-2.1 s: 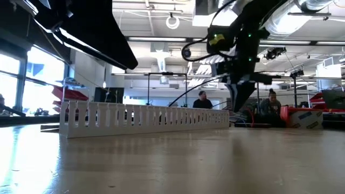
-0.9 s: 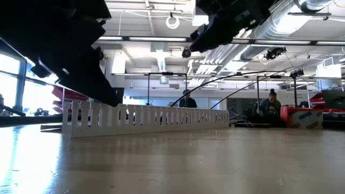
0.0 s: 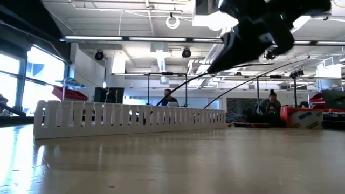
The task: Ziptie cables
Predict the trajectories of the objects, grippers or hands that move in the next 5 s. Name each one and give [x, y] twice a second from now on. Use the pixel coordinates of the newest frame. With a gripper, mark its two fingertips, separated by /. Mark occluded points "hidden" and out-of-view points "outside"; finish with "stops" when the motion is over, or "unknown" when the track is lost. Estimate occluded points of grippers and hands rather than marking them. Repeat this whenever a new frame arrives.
long white duct cover: hidden hidden hidden [105, 126] [105, 109] [105, 89] [115, 99] [132, 129] [162, 154] [164, 152] [158, 147]
black zip tie: [210, 73] [210, 73] [210, 73] [210, 73] [210, 73] [210, 73] [209, 88] [207, 113] [199, 120] [197, 116] [188, 109]
robot's left gripper: [56, 37]/[61, 35] [85, 85]/[102, 88] [90, 123]/[107, 124] [91, 132]/[105, 134] [95, 130]/[106, 132] [118, 101]/[128, 99] [144, 59]/[155, 48] [192, 95]/[215, 83] [188, 135]/[225, 127] [154, 70]/[181, 54] [135, 45]/[160, 23]
robot's right gripper: [208, 70]/[208, 70] [222, 62]/[222, 62] [229, 65]/[229, 65] [228, 65]/[228, 65] [238, 58]/[238, 58] [233, 49]/[233, 49] outside outside [282, 74]/[260, 76] [253, 161]/[200, 142] [212, 184]/[189, 169]

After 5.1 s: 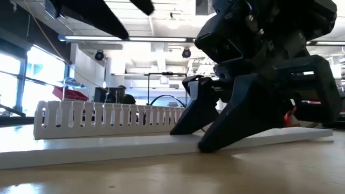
long white duct cover: [156, 145] [189, 135] [193, 136] [198, 136] [198, 137] [176, 138] [159, 139] [159, 139] [158, 138] [160, 134] [174, 134]
black zip tie: [186, 107] hidden hidden hidden [214, 120] [218, 101] [220, 89] [215, 105] [211, 128] [204, 128] [209, 116]
robot's left gripper: [131, 35]/[154, 13] [102, 5]/[106, 2] [96, 38]/[97, 37] [104, 42]/[105, 42] [113, 46]/[114, 46] [122, 16]/[122, 16] outside stops
robot's right gripper: [209, 181]/[187, 166] [188, 59]/[187, 59] [200, 60]/[200, 60] [186, 95]/[163, 93] [186, 173]/[170, 160] [179, 148]/[163, 142] [179, 94]/[178, 93] [184, 134]/[160, 124] [178, 176]/[160, 165] [158, 159]/[157, 159] [185, 116]/[164, 117]

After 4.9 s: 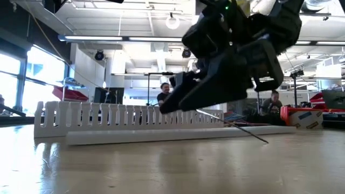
long white duct cover: [175, 134] [172, 135] [168, 136] [163, 107] [157, 78] [154, 61] hidden hidden hidden hidden [126, 89]
black zip tie: [209, 115] [207, 119] [205, 122] [193, 106] [182, 89] [174, 80] [171, 82] [173, 83] [181, 83] [188, 83] [193, 82]
black zip tie: [249, 86] [249, 86] [249, 86] [240, 85] [232, 84] [226, 82] [225, 81] [228, 80] [237, 80] [247, 81] [252, 80]
robot's left gripper: outside outside outside outside outside outside outside outside outside [59, 18]/[59, 18] [57, 38]/[57, 38]
robot's right gripper: [180, 113]/[164, 115] [184, 155]/[160, 143] [171, 175]/[158, 165] [176, 150]/[162, 145] [187, 119]/[168, 117] [154, 42]/[138, 41] [149, 6]/[138, 5] outside [121, 58]/[113, 60] [105, 85]/[97, 85] [111, 90]/[104, 90]

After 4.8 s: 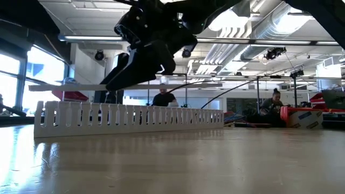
long white duct cover: [124, 87] [128, 92] [130, 93] [127, 97] [125, 101] [126, 103] [128, 104] [127, 104] [125, 105] stops
black zip tie: [193, 83] [194, 80] [196, 80] [195, 80] [197, 102] [199, 120] [200, 124] [197, 131] [192, 135] stops
black zip tie: [252, 81] [251, 78] [250, 79] [250, 79] [251, 81] [251, 82] [251, 80] [251, 80] [246, 87] [242, 95] [242, 90]
robot's left gripper: [59, 30]/[59, 30] [56, 63]/[56, 63] [72, 69]/[72, 69] [73, 69]/[73, 69] [74, 68]/[74, 68] [76, 91]/[76, 91] [76, 107]/[76, 107] [74, 109]/[74, 109] [72, 109]/[72, 109] stops
robot's right gripper: [108, 88]/[101, 87] [114, 93]/[107, 93] [119, 97]/[112, 96] [114, 93]/[107, 92] [112, 105]/[106, 104] [113, 105]/[106, 104] [115, 107]/[108, 106] [116, 111]/[108, 110] [115, 121]/[107, 120] [115, 72]/[107, 76] [162, 75]/[162, 76]

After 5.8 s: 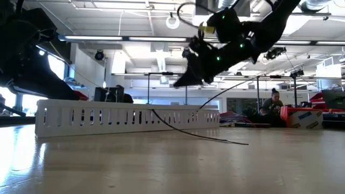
white slotted cable duct: [122, 119] [117, 119] [113, 119] [113, 119] [119, 119] [127, 119] [121, 119] [121, 119] [121, 119] [122, 119] [144, 121]
long white duct cover: [122, 106] [118, 105] [114, 104] [114, 104] [119, 105] [128, 104] [122, 104] [122, 104] [122, 104] [123, 103] [142, 98]
black zip tie: [194, 135] [193, 136] [193, 137] [194, 137] [201, 136] [214, 136] [214, 138] [214, 138] [214, 138] [219, 137] [244, 135]
black zip tie: [243, 82] [234, 81] [228, 81] [231, 86] [219, 101] [223, 105] [233, 106] [235, 106] [237, 106] [236, 106] [224, 106]
bundle of coloured cables: [162, 120] [160, 120] [158, 120] [158, 120] [161, 120] [166, 120] [164, 120] [164, 120] [164, 120] [163, 120] [178, 124]
robot's left gripper: [72, 107]/[72, 107] [73, 106]/[73, 106] [75, 78]/[75, 78] [131, 78]/[131, 78] [142, 79]/[142, 79] [143, 77]/[143, 77] [143, 78]/[143, 78] [141, 75]/[141, 75] [171, 73]/[171, 73] [174, 96]/[174, 96] [93, 108]/[93, 108]
robot's right gripper: [173, 84]/[174, 84] [195, 110]/[195, 110] [201, 53]/[201, 53] [201, 101]/[190, 96] [201, 117]/[181, 108] [205, 122]/[191, 115] [206, 117]/[188, 110] [200, 67]/[192, 68] [213, 86]/[203, 80] [208, 110]/[209, 109] [187, 92]/[187, 91]

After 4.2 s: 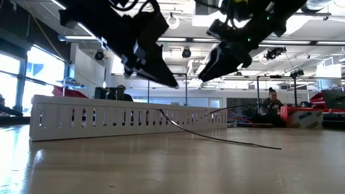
white slotted cable duct: [121, 119] [122, 119] [159, 122] [258, 122] [257, 123] [233, 120] [211, 119] [199, 118] [189, 117] stops
long white duct cover: [122, 103] [123, 103] [155, 94] [258, 102] [257, 101] [233, 107] [211, 107] [199, 108] [189, 108] stops
black zip tie: [213, 138] [222, 136] [259, 134] hidden hidden hidden hidden hidden hidden hidden hidden
black zip tie: [237, 106] [236, 106] [217, 107] hidden hidden hidden hidden hidden hidden hidden hidden
bundle of coloured cables: [164, 120] [162, 120] [189, 127] [243, 122] [243, 122] [199, 121] [156, 122] [150, 121] [144, 121] stops
robot's left gripper: [177, 84]/[177, 84] [155, 74]/[155, 74] [139, 107]/[139, 107] [176, 55]/[176, 55] [175, 94]/[175, 94] [149, 95]/[149, 95] [152, 63]/[152, 63] [143, 121]/[143, 121] [124, 73]/[124, 73] [100, 48]/[100, 48] [115, 54]/[115, 54]
robot's right gripper: [203, 80]/[199, 77] [208, 115]/[208, 115] [185, 75]/[185, 75] [220, 54]/[219, 54] [276, 102]/[273, 103] [256, 86]/[255, 85] [266, 45]/[264, 46] [225, 116]/[224, 116] [210, 71]/[210, 71] [267, 44]/[266, 45] [284, 46]/[282, 47]

